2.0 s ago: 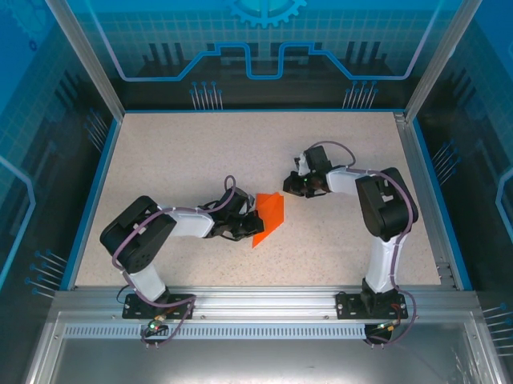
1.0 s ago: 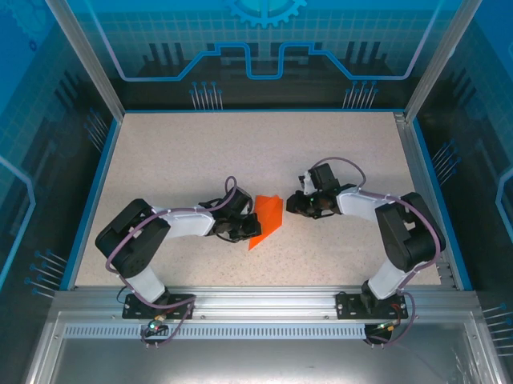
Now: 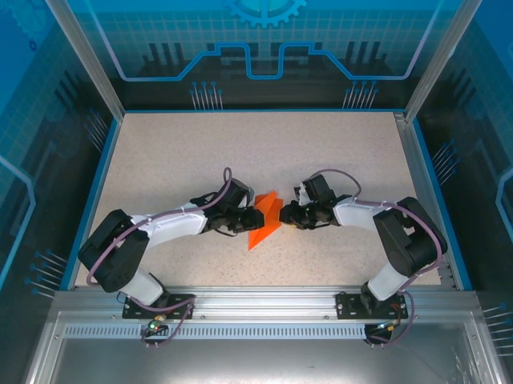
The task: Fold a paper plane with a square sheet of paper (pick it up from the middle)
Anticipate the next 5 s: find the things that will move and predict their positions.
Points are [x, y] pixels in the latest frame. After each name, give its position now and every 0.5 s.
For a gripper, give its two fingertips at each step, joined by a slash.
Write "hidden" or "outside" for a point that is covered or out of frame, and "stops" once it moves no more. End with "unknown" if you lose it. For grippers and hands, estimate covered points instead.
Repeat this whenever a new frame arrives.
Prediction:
robot's right gripper: [279, 220]/[285, 222] [278, 222]/[284, 224] [278, 223]/[284, 226] [278, 223]/[284, 226] [279, 223]/[284, 225] [279, 220]/[285, 223] [278, 220]/[284, 223] [275, 221]/[281, 223] [277, 217]/[283, 219] [276, 220]/[282, 223] [269, 216]/[276, 220]

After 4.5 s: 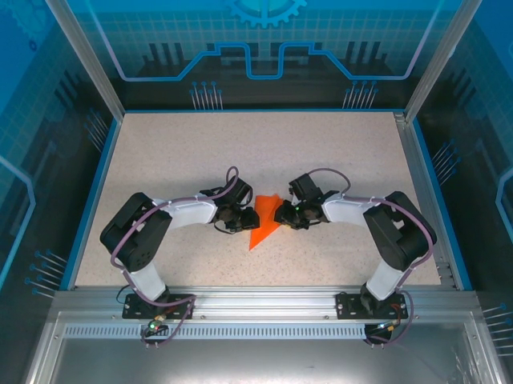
orange folded paper: [265, 218] [265, 218] [265, 218] [264, 217] [263, 215] [262, 211] [263, 206] [294, 190] [274, 206] [266, 210] [257, 214]
robot's left gripper: [251, 228]/[256, 227] [251, 228]/[256, 227] [250, 227]/[255, 226] [250, 227]/[255, 226] [250, 228]/[254, 226] [249, 228]/[253, 227] [241, 222]/[246, 220] [210, 220]/[220, 216] [188, 225]/[201, 216] [185, 228]/[200, 219] [205, 230]/[221, 221]
robot's right gripper: [276, 220]/[282, 223] [269, 216]/[276, 220] [266, 218]/[274, 223] [264, 221]/[271, 226] [264, 217]/[269, 222] [260, 210]/[264, 212] [263, 201]/[263, 201] [290, 179]/[291, 178] [273, 198]/[274, 197] [240, 219]/[256, 211] [258, 198]/[262, 199]

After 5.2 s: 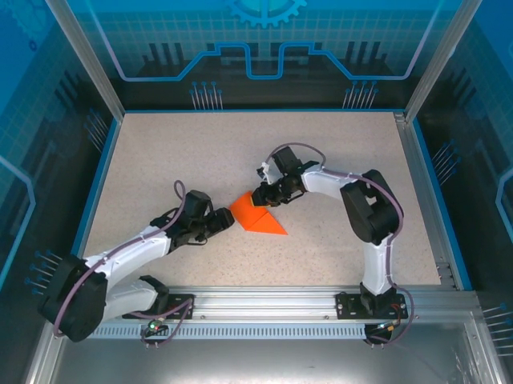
robot's left gripper: [214, 228]/[230, 219] [224, 225]/[240, 215] [224, 220]/[238, 208] [225, 217]/[238, 205] [229, 219]/[241, 207] [233, 221]/[246, 208] [237, 217]/[249, 205] [243, 215]/[252, 205] [248, 211]/[253, 206] [251, 207]/[252, 207] [250, 207]/[250, 207]
robot's right gripper: [252, 205]/[256, 205] [259, 207]/[263, 208] [265, 205]/[270, 208] [270, 207]/[274, 207] [265, 226]/[268, 226] [271, 225]/[273, 225] [271, 224]/[274, 225] [271, 224]/[274, 225] [271, 224]/[274, 225] [272, 222]/[276, 223] [266, 221]/[274, 218]

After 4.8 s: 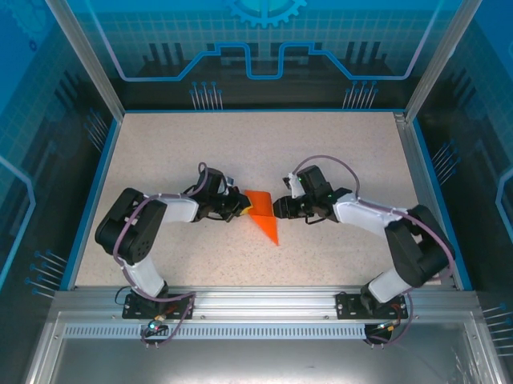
robot's left gripper: [251, 207]/[251, 206] [250, 207]/[250, 207] [250, 207]/[251, 207] [250, 206]/[251, 206] [249, 208]/[251, 205] [241, 212]/[251, 200] [243, 210]/[249, 203] [240, 210]/[247, 203] stops
robot's right gripper: [274, 211]/[282, 210] [260, 237]/[267, 229] [263, 234]/[268, 228] [264, 231]/[268, 227] [266, 229]/[266, 229] [268, 227]/[268, 226] [267, 229]/[267, 229] [269, 227]/[269, 227] [268, 227]/[268, 227] stops

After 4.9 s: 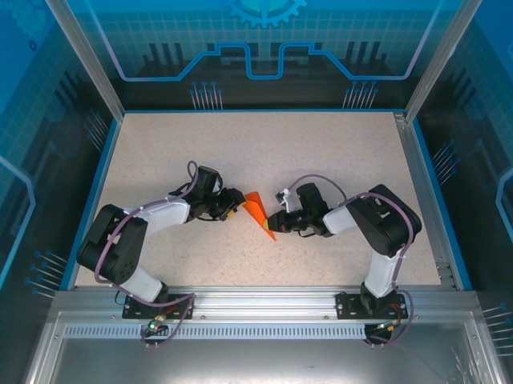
robot's left gripper: [236, 210]/[244, 202] [236, 210]/[244, 203] [235, 212]/[243, 204] [245, 207]/[251, 202] [258, 210]/[264, 206] [260, 212]/[267, 207] stops
robot's right gripper: [265, 225]/[265, 225] [265, 223]/[265, 223] [266, 223]/[266, 223] [266, 224]/[266, 224] [266, 224]/[266, 224] [266, 224]/[266, 224] [268, 223]/[268, 224] [269, 225]/[272, 227] [273, 228]/[273, 229] [275, 231]/[277, 231] [275, 231]/[277, 232]

